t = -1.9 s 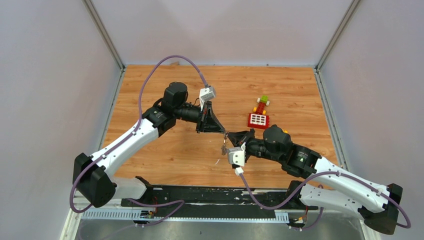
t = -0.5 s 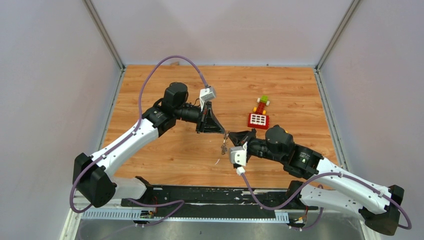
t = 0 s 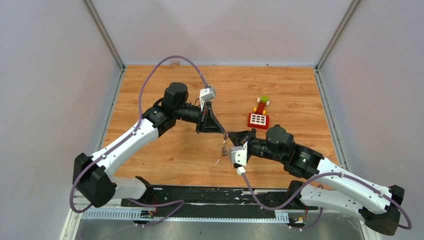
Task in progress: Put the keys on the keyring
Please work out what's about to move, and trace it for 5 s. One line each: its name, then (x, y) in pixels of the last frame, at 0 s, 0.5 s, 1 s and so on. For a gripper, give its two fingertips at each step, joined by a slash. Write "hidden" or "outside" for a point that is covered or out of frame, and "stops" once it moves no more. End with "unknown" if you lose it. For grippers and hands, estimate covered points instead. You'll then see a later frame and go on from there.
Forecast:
wire keyring with keys: (225, 145) (224, 144) (224, 143) (224, 144) (219, 146) (214, 145) (210, 143) (213, 144) stops
black-headed key: (229, 135) (228, 135) (228, 135) (228, 135) (232, 130) (230, 131) (222, 138) (217, 139) stops
robot's left gripper: (225, 131)/(225, 131) (225, 131)/(225, 131) (225, 131)/(225, 131) (225, 131)/(225, 131) (222, 134)/(222, 134) (214, 133)/(214, 133) (211, 137)/(211, 137) (213, 140)/(213, 140) stops
robot's right gripper: (228, 135)/(228, 134) (227, 135)/(227, 135) (227, 135)/(227, 134) (226, 135)/(226, 134) (234, 129)/(234, 128) (230, 126)/(230, 126) (223, 135)/(222, 134) (218, 135)/(218, 135) stops

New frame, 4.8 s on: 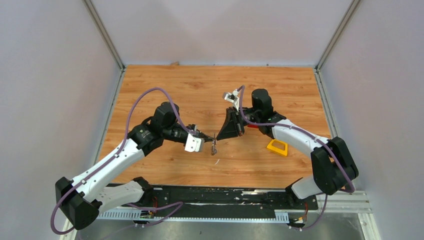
wire keyring with keys: (214, 145) (214, 145) (213, 145) (213, 145) (213, 147) (213, 149) (214, 147) (216, 145) (217, 143) (210, 142) (200, 139)
black-headed key: (216, 141) (216, 141) (216, 142) (215, 143) (216, 143) (216, 143) (219, 141) (228, 141) (231, 141) (232, 141) hidden
robot's left gripper: (213, 140)/(213, 140) (213, 140)/(213, 140) (213, 140)/(213, 140) (213, 140)/(213, 140) (213, 141)/(213, 141) (213, 144)/(213, 144) (213, 140)/(213, 140) (215, 133)/(215, 133) (217, 132)/(217, 132) (209, 131)/(209, 131) (199, 128)/(199, 128)
robot's right gripper: (216, 138)/(216, 137) (216, 138)/(216, 138) (216, 139)/(216, 139) (215, 140)/(215, 140) (216, 140)/(216, 140) (216, 139)/(216, 139) (220, 137)/(220, 136) (231, 135)/(231, 135) (231, 138)/(231, 137) (238, 145)/(238, 145) (240, 161)/(240, 160)

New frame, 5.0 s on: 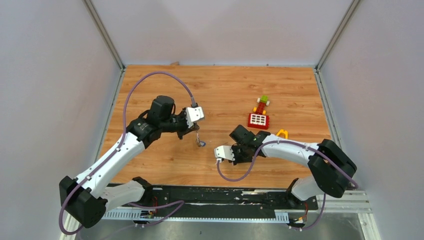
wire keyring with keys: (199, 139) (199, 138) (203, 138) (212, 139) (215, 140) (216, 140) stops
robot's left gripper: (199, 128)/(199, 128) (198, 127)/(198, 127) (204, 130)/(204, 130) (214, 130)/(214, 130) stops
robot's right gripper: (239, 160)/(239, 160) (238, 159)/(237, 155) (236, 150)/(236, 140) (221, 137)/(221, 126) (217, 136)/(217, 129) (217, 134)/(217, 130) stops

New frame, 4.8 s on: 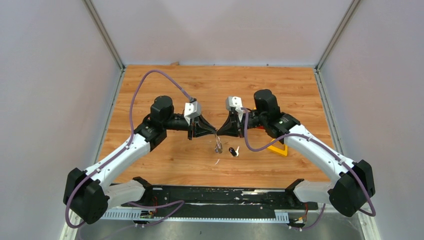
wire keyring with keys: (218, 143) (218, 143) (218, 142) (217, 141) (217, 139) (215, 144) (213, 149) (210, 150) stops
robot's left gripper: (217, 131)/(217, 132) (217, 130)/(217, 131) (217, 131)/(217, 131) (217, 131)/(217, 131) (216, 129)/(216, 129) (213, 138)/(213, 138) (212, 142)/(212, 142) (210, 143)/(210, 143) (207, 146)/(207, 146) stops
robot's right gripper: (217, 133)/(217, 133) (217, 134)/(217, 133) (217, 134)/(217, 133) (217, 133)/(217, 133) (223, 134)/(223, 125) (235, 139)/(237, 125) (235, 144)/(237, 131) (236, 151)/(237, 140) (237, 162)/(236, 150) (236, 157)/(235, 149) (236, 152)/(236, 149)

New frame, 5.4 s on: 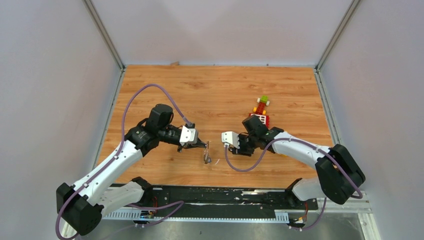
wire keyring with keys: (207, 152) (207, 152) (207, 152) (207, 152) (207, 152) (208, 151) (216, 140) (221, 140) stops
black-headed key: (233, 151) (233, 151) (232, 150) (232, 150) (232, 150) (236, 145) (229, 136) (228, 132) stops
robot's left gripper: (206, 146)/(206, 146) (206, 146)/(206, 146) (206, 146)/(206, 146) (206, 146)/(206, 146) (206, 147)/(206, 147) (207, 144)/(207, 144) (216, 130)/(216, 130) (223, 127)/(223, 127) stops
robot's right gripper: (238, 153)/(237, 146) (238, 156)/(238, 148) (238, 155)/(238, 151) (238, 154)/(238, 152) (238, 153)/(238, 153) (239, 145)/(239, 144) (232, 135)/(232, 134) (226, 133)/(226, 132) (226, 131)/(226, 130) stops

